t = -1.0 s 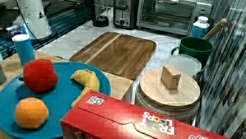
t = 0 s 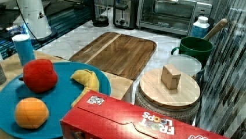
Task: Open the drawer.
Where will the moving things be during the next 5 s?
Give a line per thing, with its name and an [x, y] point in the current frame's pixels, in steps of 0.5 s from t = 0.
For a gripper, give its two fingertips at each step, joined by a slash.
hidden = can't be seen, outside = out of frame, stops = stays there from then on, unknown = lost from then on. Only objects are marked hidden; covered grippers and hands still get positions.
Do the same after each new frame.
wooden drawer: [66, 91] [66, 91] [66, 91] [66, 91] [66, 91] [66, 91] [66, 91] [67, 89] [75, 82] [84, 73] [93, 64]
robot gripper: outside outside [96, 28]/[112, 22] [88, 39]/[105, 32] [83, 50]/[100, 41] [81, 58]/[99, 50] [79, 67]/[97, 60] [81, 69]/[99, 62] [89, 62]/[105, 55] [98, 55]/[112, 48] [108, 47]/[118, 41]

